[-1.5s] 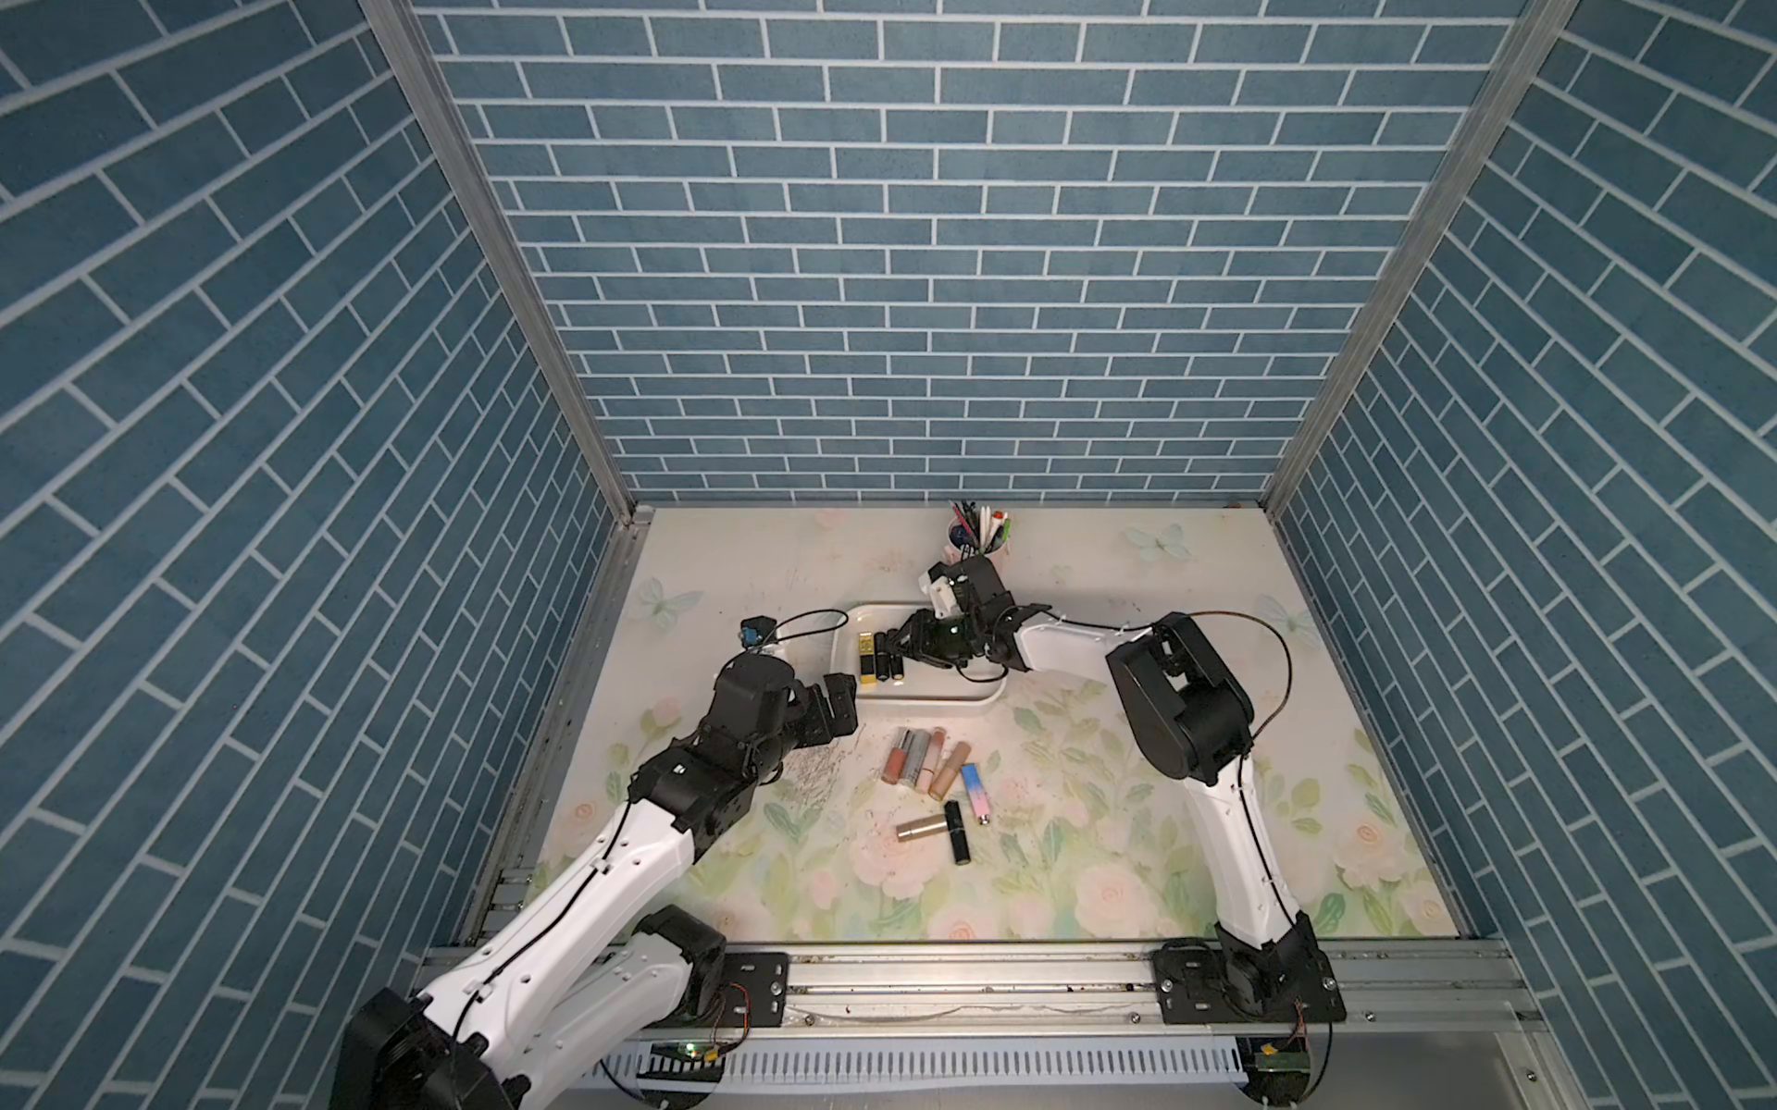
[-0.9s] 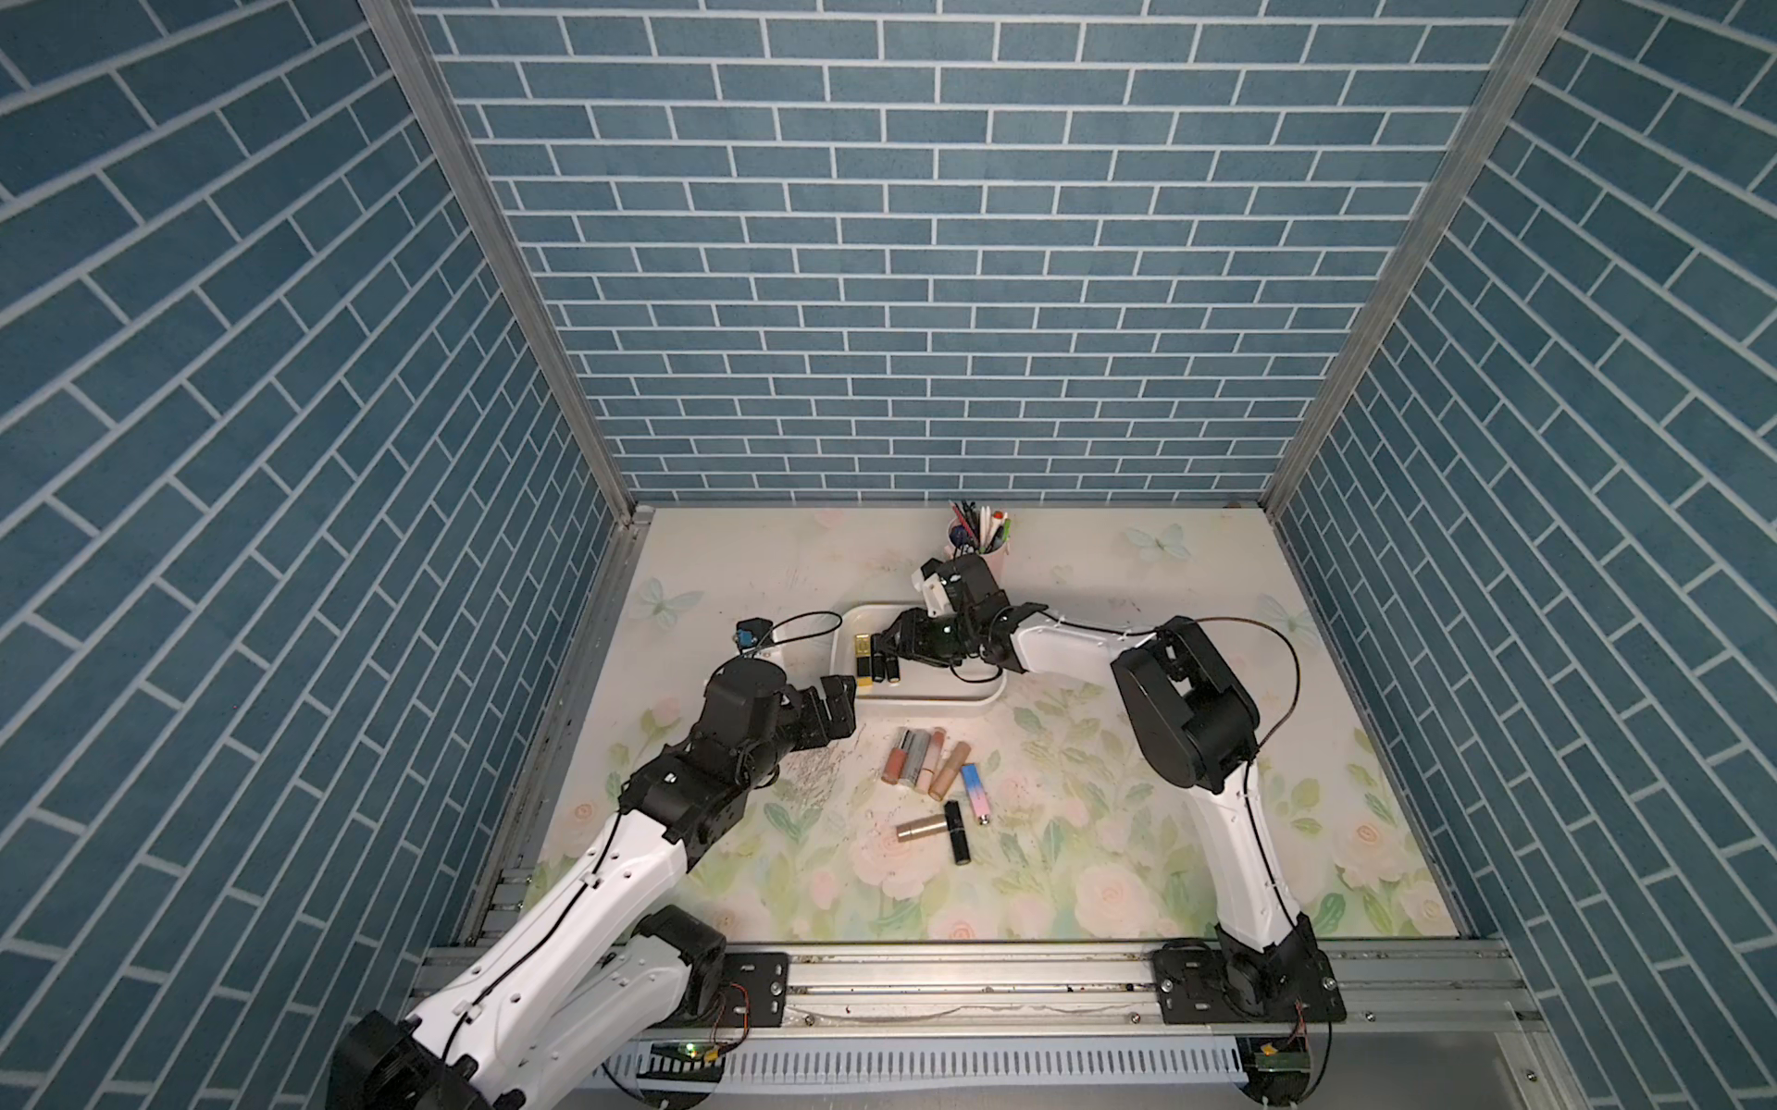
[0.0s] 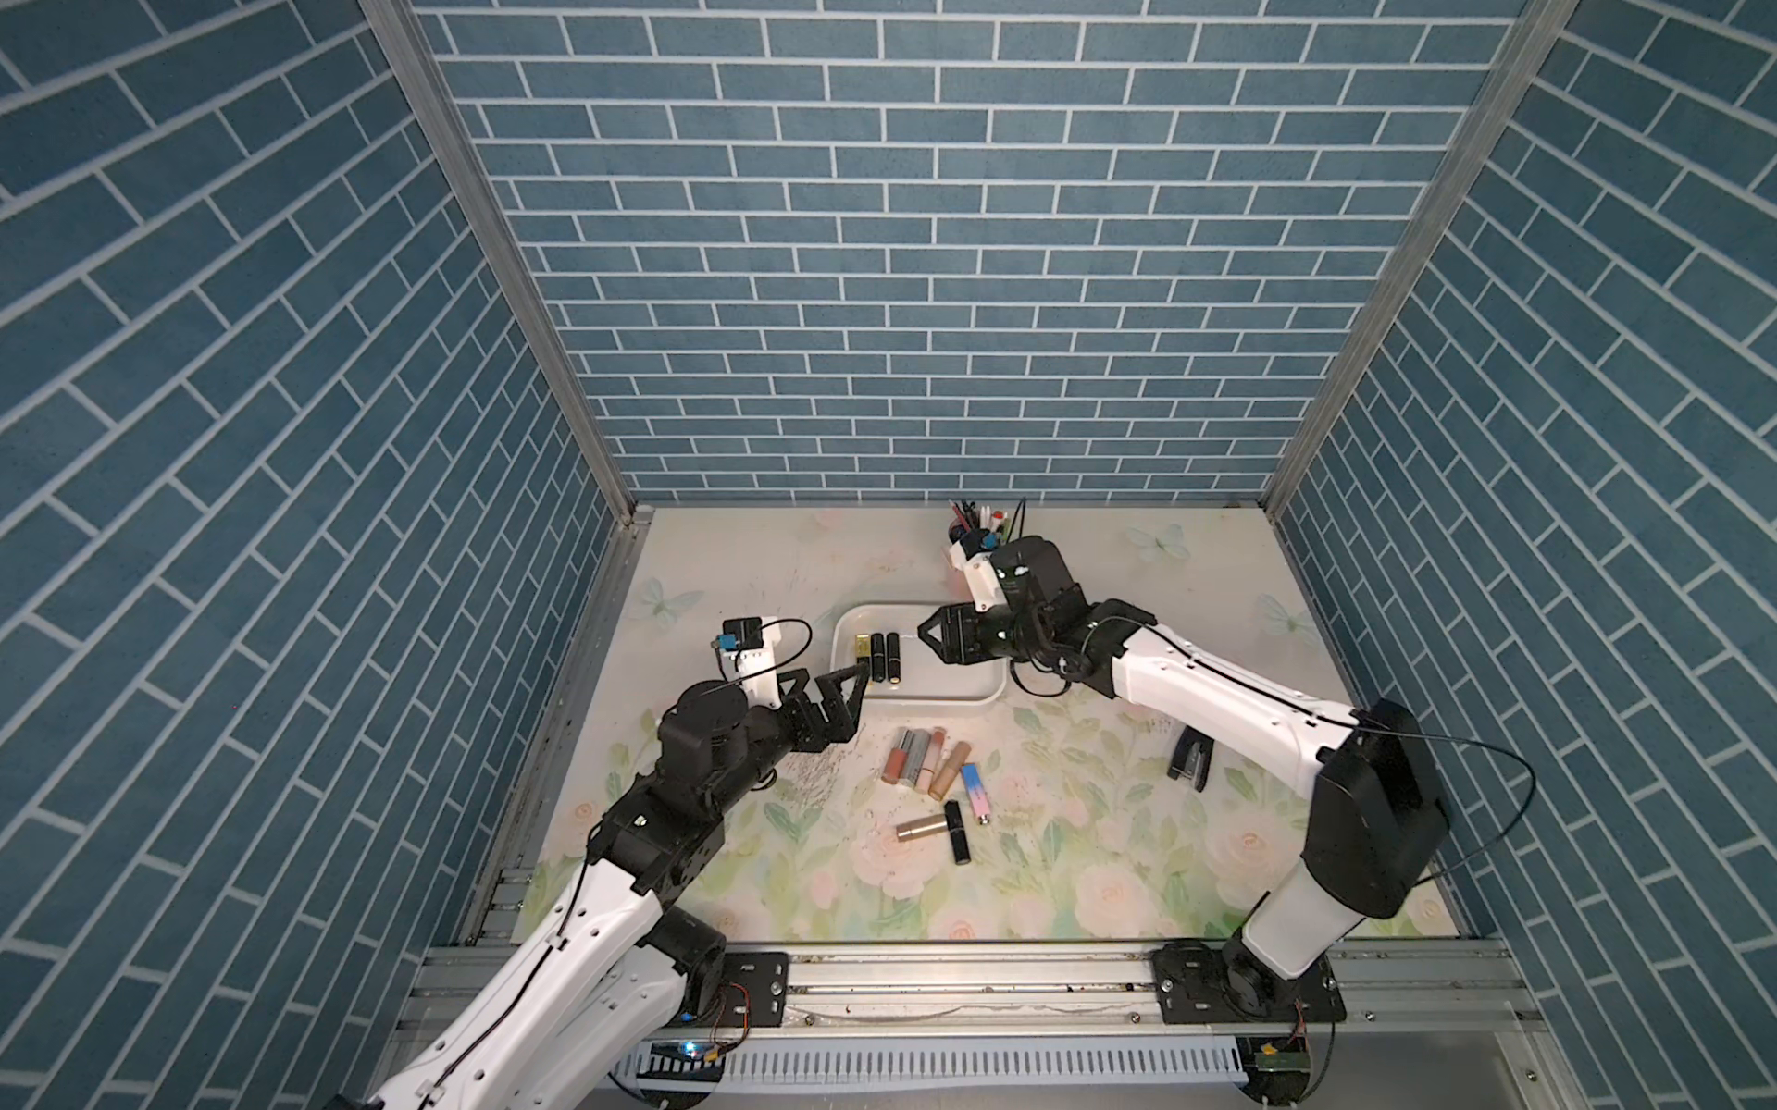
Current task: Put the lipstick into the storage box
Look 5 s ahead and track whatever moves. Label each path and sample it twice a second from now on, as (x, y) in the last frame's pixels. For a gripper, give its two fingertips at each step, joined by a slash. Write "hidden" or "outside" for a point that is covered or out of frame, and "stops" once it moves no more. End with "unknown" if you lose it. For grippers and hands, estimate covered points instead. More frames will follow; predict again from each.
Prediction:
blue and pink lipstick: (977, 794) (977, 794) (977, 794) hidden hidden hidden hidden (975, 785) (975, 768) (971, 702) (931, 642)
robot's left gripper: (809, 673)/(867, 671) (821, 683)/(880, 686) (836, 702)/(895, 711) (830, 705)/(890, 713) (828, 706)/(888, 713) (826, 707)/(887, 715) (825, 707)/(886, 714) (824, 708)/(885, 714) (824, 706)/(885, 711) (830, 692)/(893, 696) (821, 684)/(885, 687)
robot's right gripper: (919, 634)/(951, 628) (951, 723)/(985, 709) (954, 783)/(983, 765) (961, 793)/(986, 778) (966, 802)/(988, 789) (973, 809)/(993, 796) (977, 808)/(990, 800) (975, 801)/(988, 793) (971, 783)/(984, 776) (970, 714)/(983, 711) (924, 652)/(935, 652)

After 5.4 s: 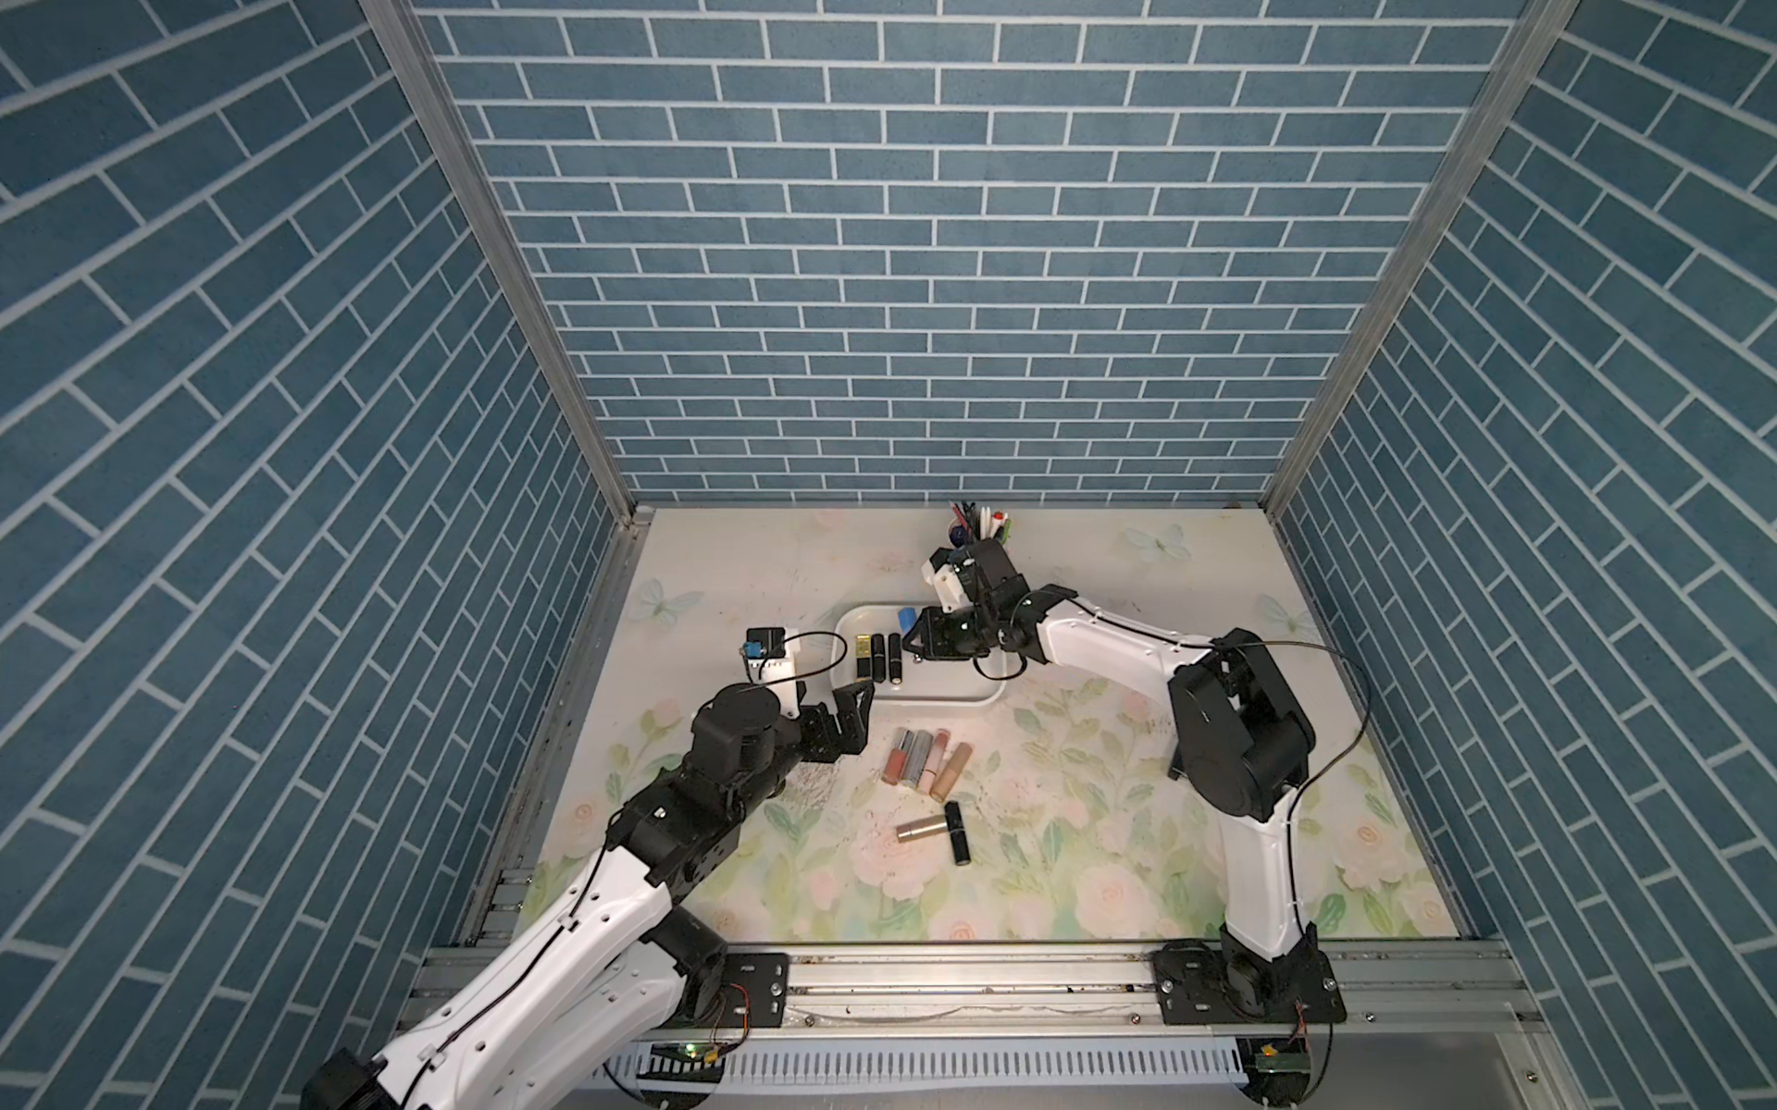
robot's left gripper: (806, 686)/(872, 686) (795, 688)/(863, 689) (794, 689)/(862, 690) (792, 690)/(861, 691) (796, 692)/(863, 692) (817, 714)/(880, 713) (821, 734)/(879, 729) stops
robot's right gripper: (904, 643)/(916, 643) (904, 655)/(915, 656) (900, 650)/(919, 652) (899, 644)/(922, 647) (895, 612)/(920, 613) (927, 701)/(957, 694) (939, 781)/(970, 768) (934, 828)/(965, 810) (944, 845)/(975, 826) stops

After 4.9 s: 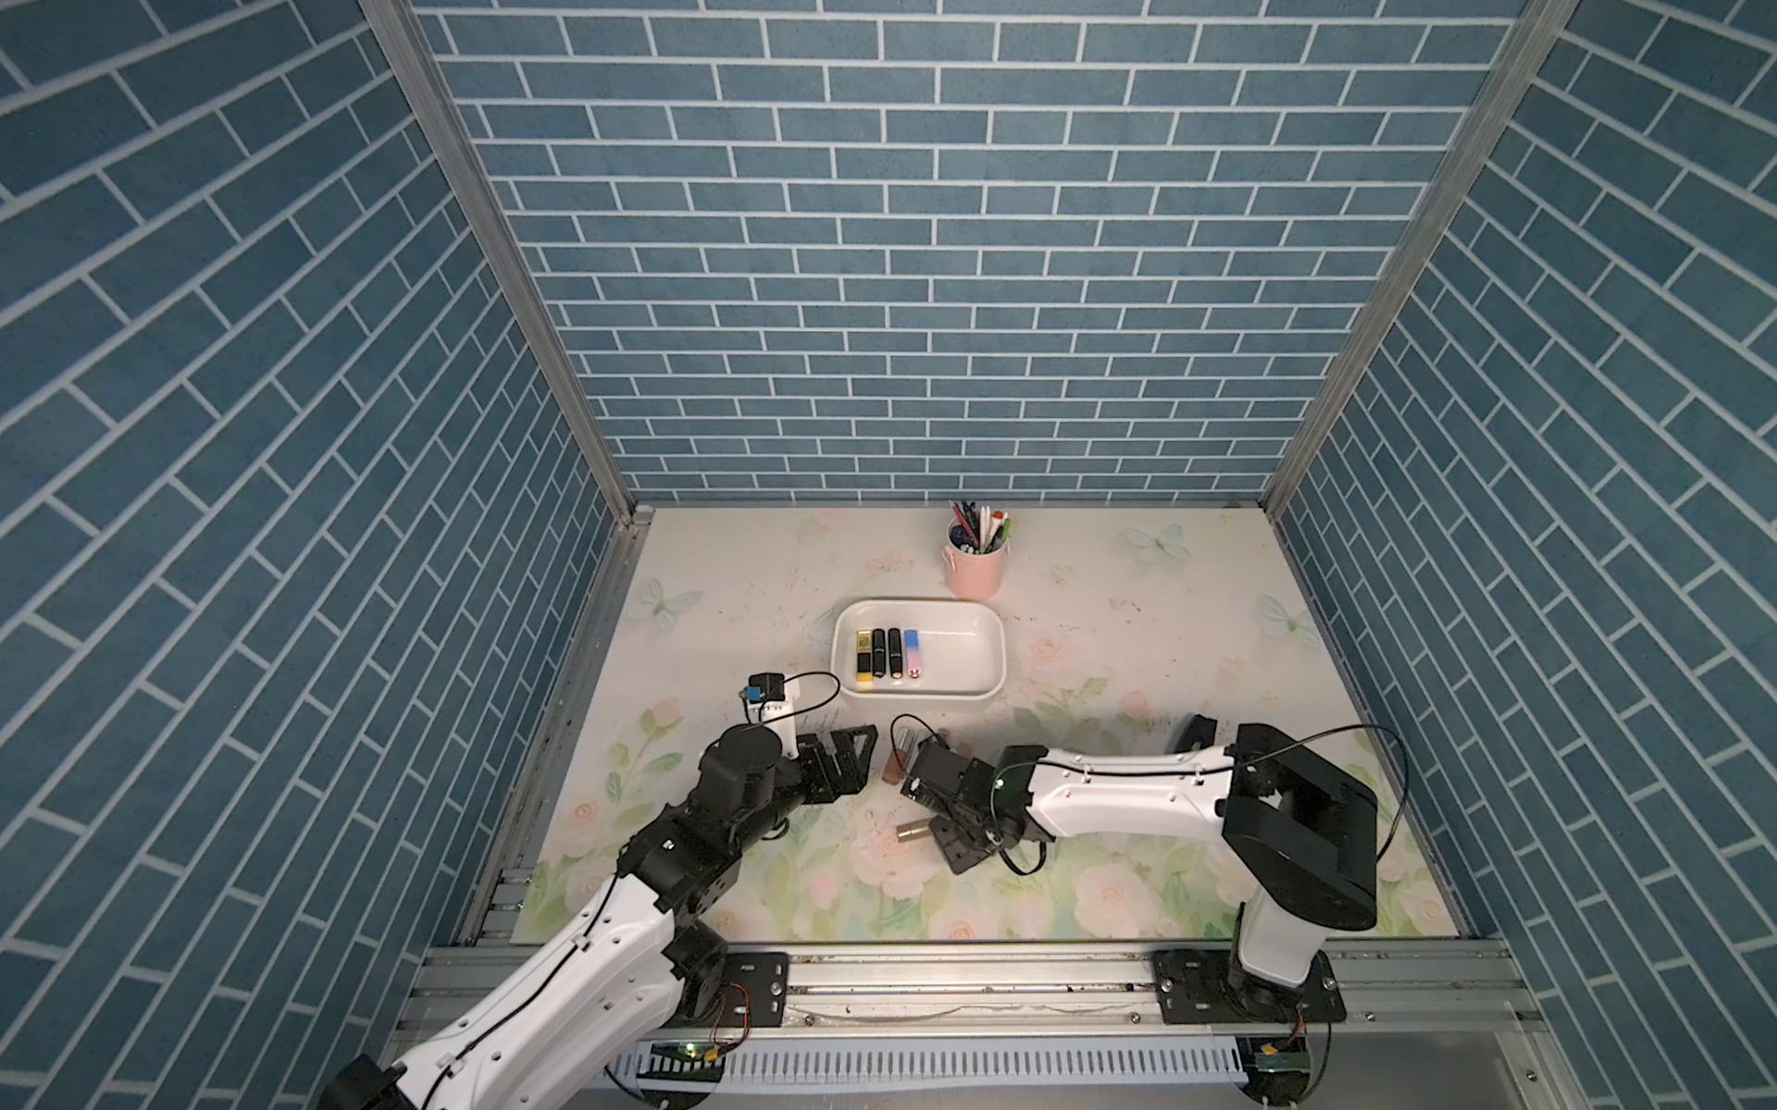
robot's left gripper: (818, 739)/(876, 733) (819, 741)/(877, 735) (818, 741)/(876, 734) (820, 729)/(879, 724) (882, 694)/(931, 701) (925, 653)/(952, 663) (938, 656)/(954, 661) (944, 658)/(952, 660) (939, 628)/(950, 628) stops
robot's right gripper: (952, 845)/(973, 832) (949, 847)/(974, 832) (959, 841)/(972, 834) (990, 824)/(1004, 818) (982, 720)/(993, 718) (940, 687)/(947, 683) (935, 689)/(941, 683) (931, 689)/(945, 678) (1010, 624)/(1035, 618) (1042, 655)/(1074, 655) (1041, 667)/(1074, 667)

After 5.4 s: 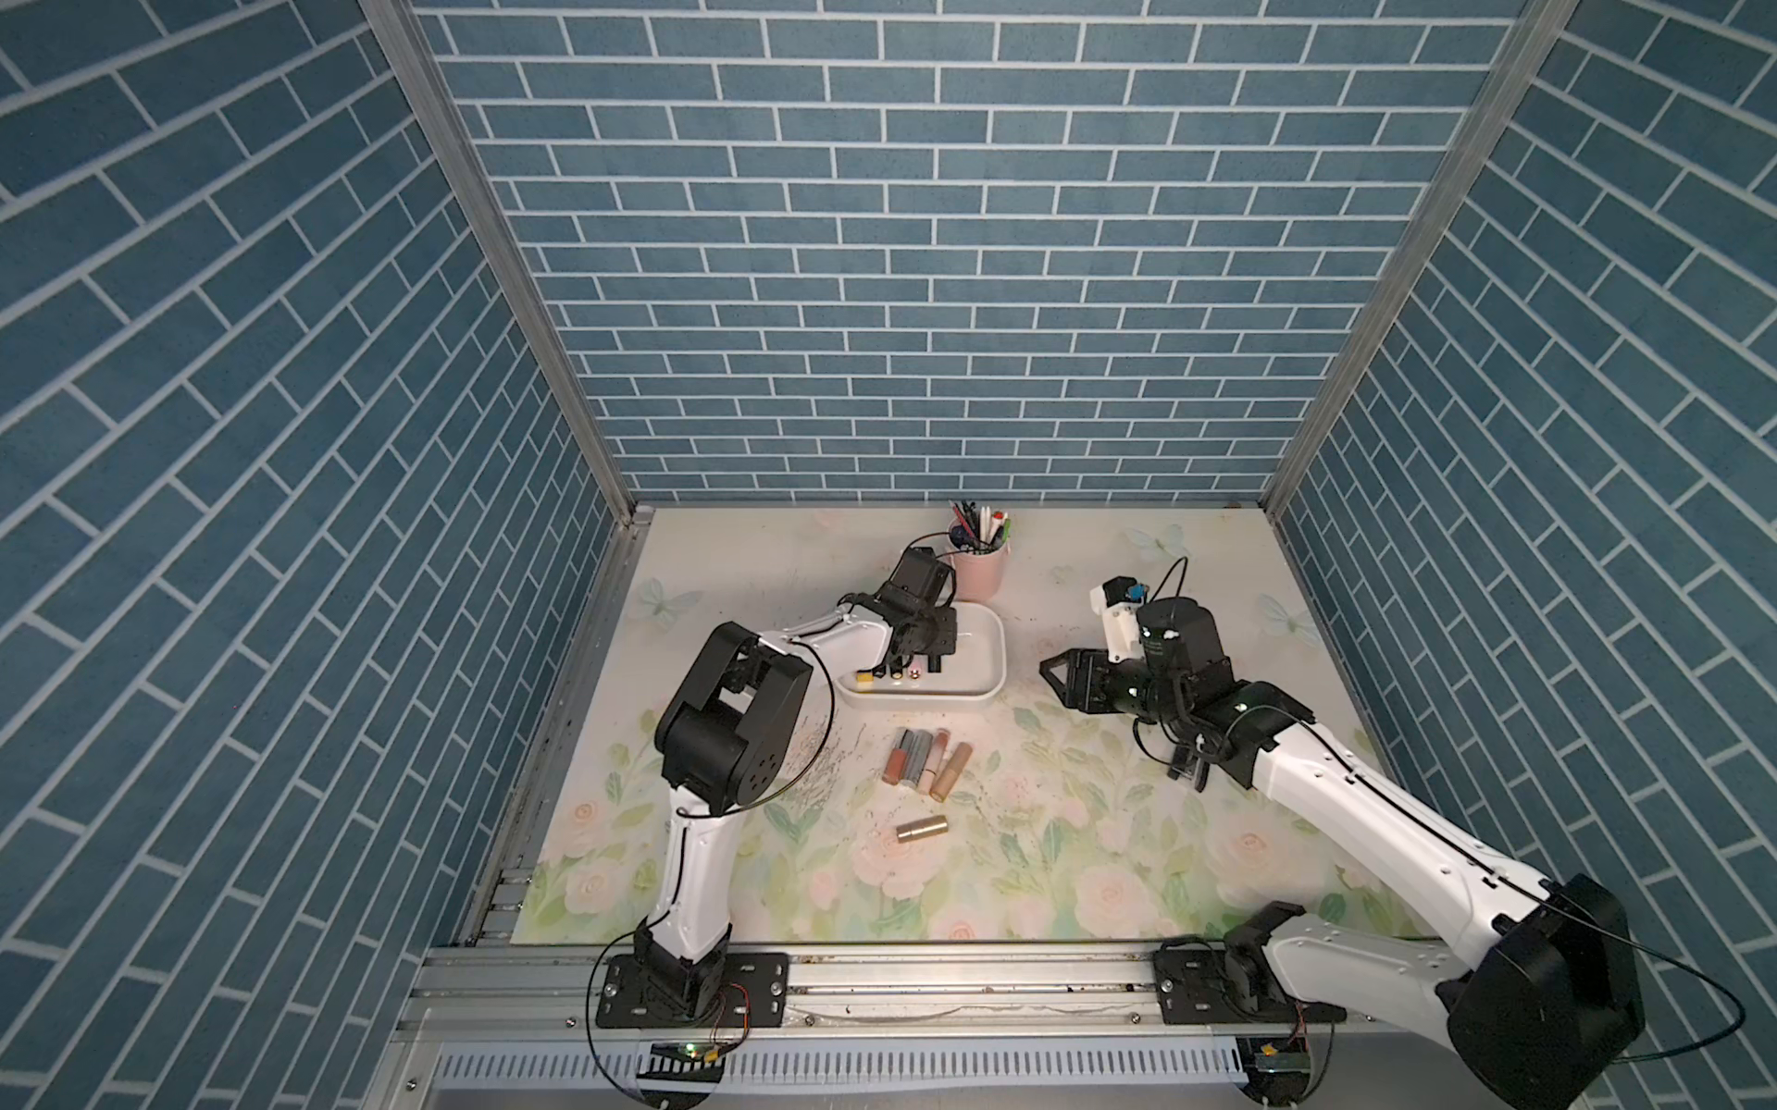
robot's left gripper: (930, 630)/(943, 630) (921, 623)/(934, 623) (916, 629)/(933, 629) (910, 632)/(935, 632) (904, 600)/(944, 607) (896, 715)/(940, 749) (907, 778)/(937, 829) (909, 796)/(932, 843) (914, 815)/(927, 844) (920, 828)/(926, 842) (930, 811)/(936, 825)

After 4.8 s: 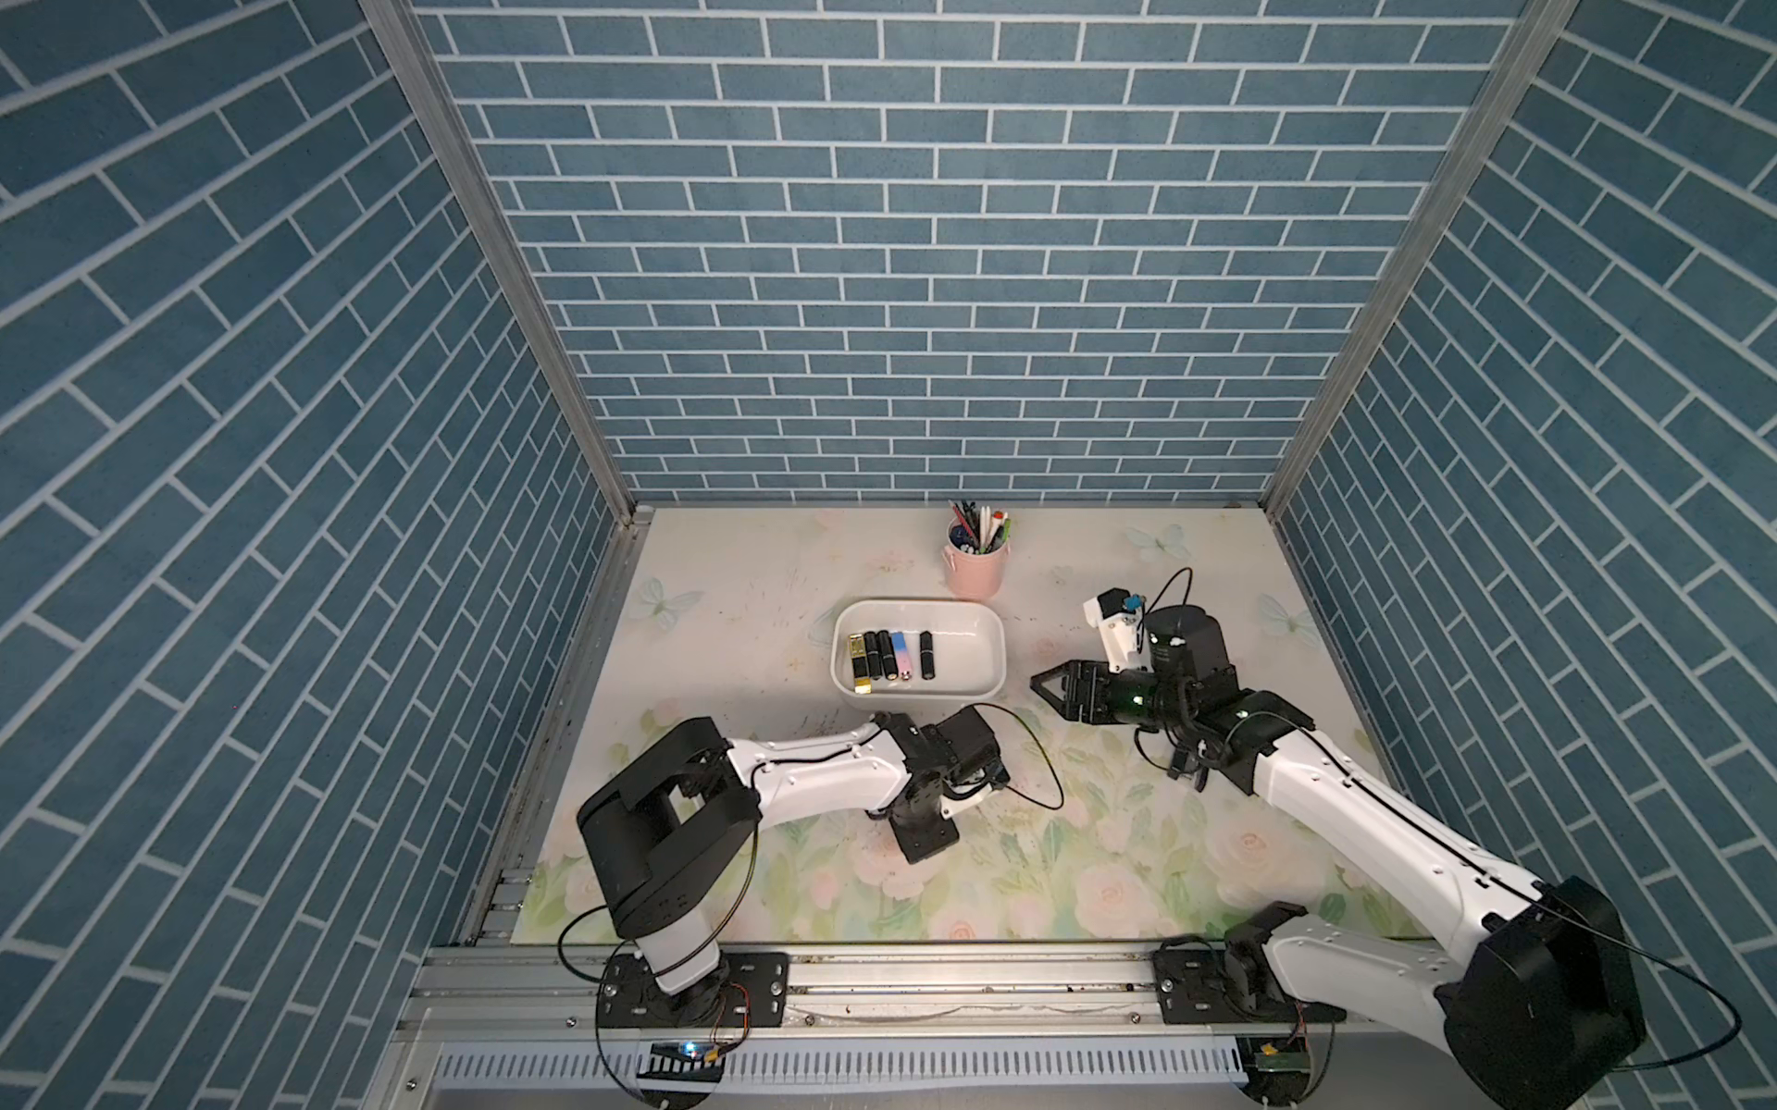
gold metallic lipstick: hidden hidden (989, 671) (989, 670) (989, 669) (982, 666) (965, 658) (948, 650) (941, 649) stops
robot's left gripper: (920, 829)/(927, 843) (950, 696)/(960, 706) (993, 669)/(999, 678) (996, 668)/(1002, 677) (995, 669)/(1001, 678) (942, 630)/(978, 671) (828, 632)/(894, 653) (810, 680)/(876, 686) (816, 688)/(881, 694) stops
robot's right gripper: (1034, 681)/(1063, 683) (1030, 651)/(1051, 651) (1018, 631)/(1025, 621) (988, 655)/(992, 643) (985, 653)/(987, 648) (979, 626)/(983, 624) (946, 608)/(956, 609) (931, 622)/(942, 621) (929, 637)/(940, 636) (922, 639)/(940, 639) (916, 628)/(937, 628)

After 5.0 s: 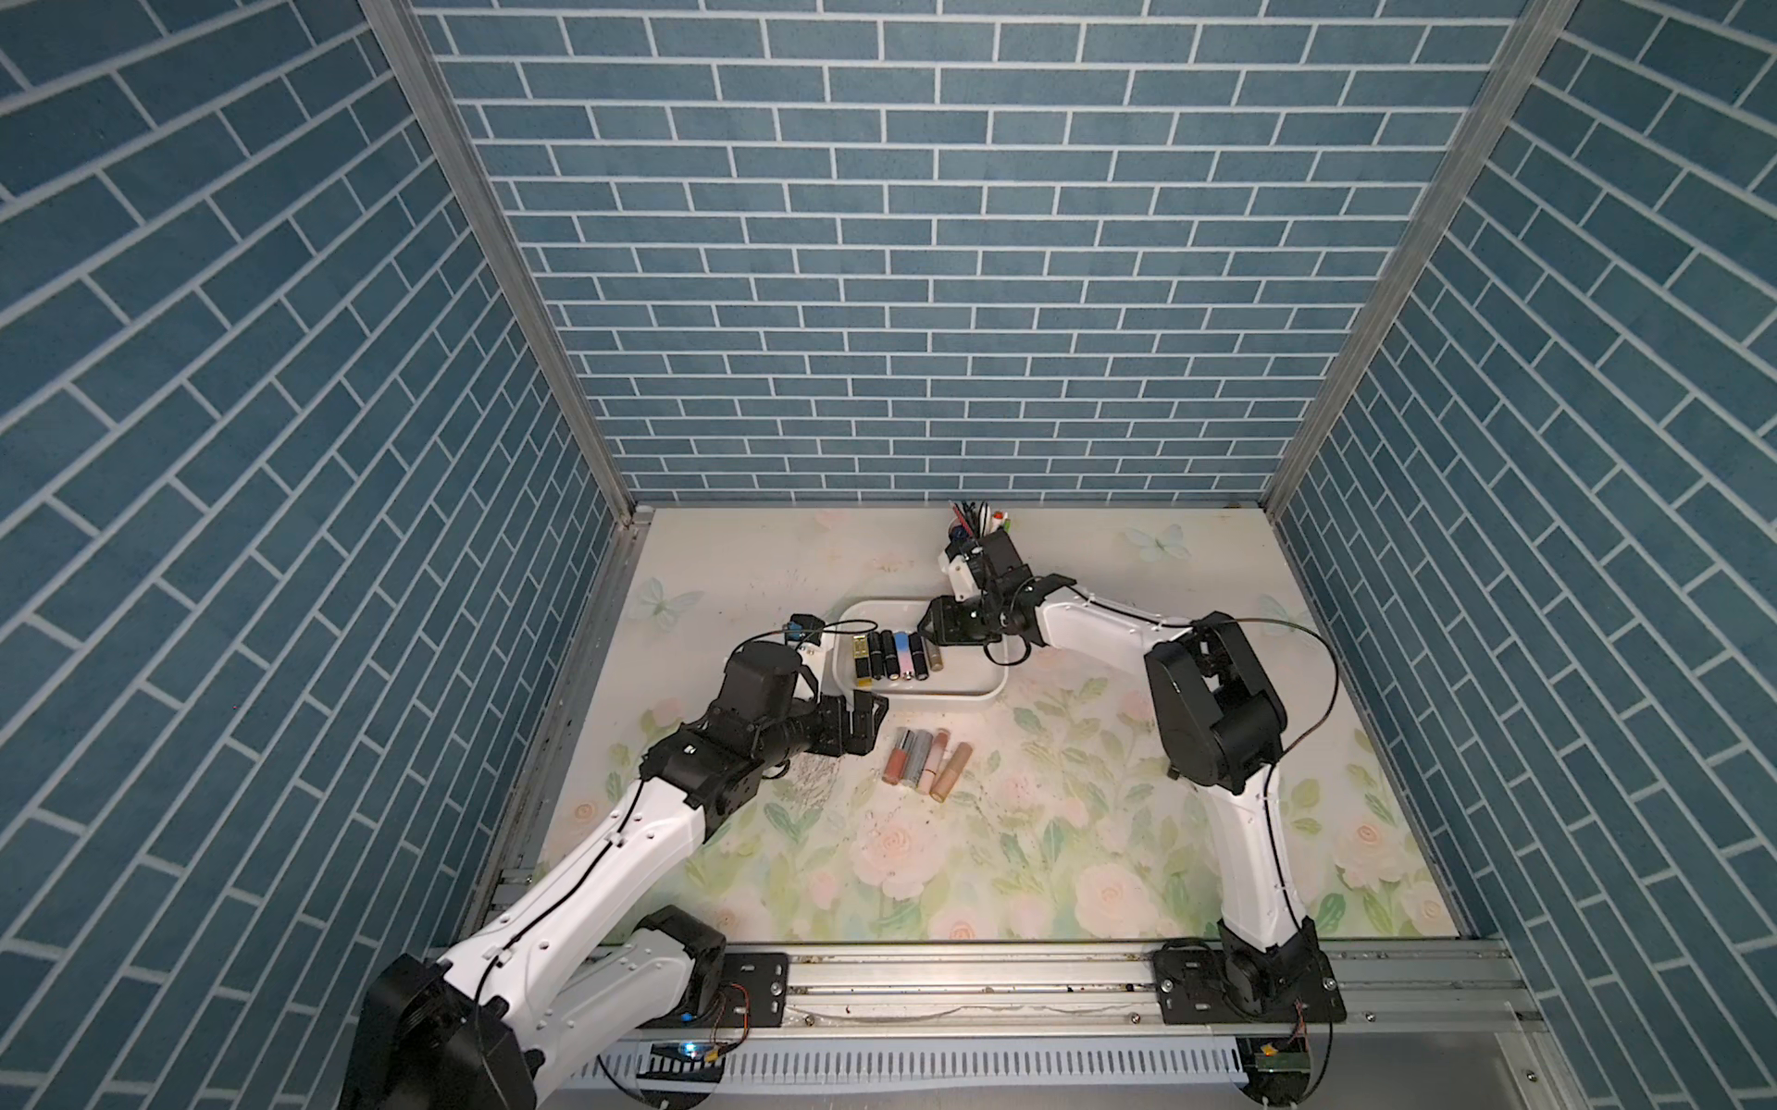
long beige lipstick tube: (950, 771) (950, 771) (950, 771) (950, 771) (950, 771) (958, 777) (963, 779) (972, 771) (991, 715) (975, 654) (963, 647)
robot's left gripper: (823, 697)/(887, 705) (824, 711)/(886, 719) (835, 715)/(895, 724) (836, 715)/(895, 725) (835, 715)/(895, 725) (835, 715)/(895, 725) (835, 714)/(894, 724) (835, 714)/(895, 724) (871, 697)/(921, 710) (924, 678)/(952, 696) (949, 671)/(967, 690)
robot's right gripper: (916, 628)/(937, 628) (926, 674)/(957, 669) (937, 751)/(978, 741) (944, 762)/(982, 753) (943, 764)/(981, 754) (946, 772)/(981, 763) (954, 788)/(983, 779) (971, 790)/(984, 786) (990, 711)/(1002, 712) (968, 643)/(972, 643) (956, 646)/(957, 646)

